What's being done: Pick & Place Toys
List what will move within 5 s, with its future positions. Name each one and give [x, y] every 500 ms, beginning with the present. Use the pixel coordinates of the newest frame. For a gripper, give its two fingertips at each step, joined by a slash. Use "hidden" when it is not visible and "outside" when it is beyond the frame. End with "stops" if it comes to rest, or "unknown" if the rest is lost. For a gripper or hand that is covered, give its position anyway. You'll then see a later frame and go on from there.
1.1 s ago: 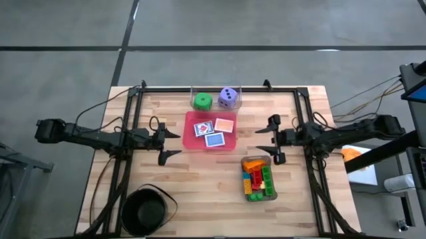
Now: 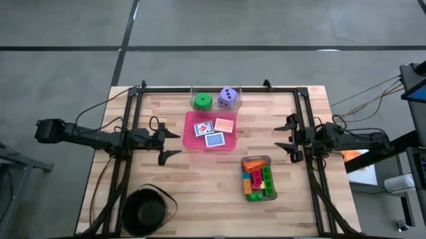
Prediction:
robot's left gripper: [181, 138]/[181, 152] [181, 138]/[181, 152] [181, 138]/[182, 151] [177, 137]/[176, 152] [167, 135]/[166, 151] stops
robot's right gripper: [275, 143]/[274, 130] [273, 145]/[272, 133] [269, 146]/[268, 134] stops

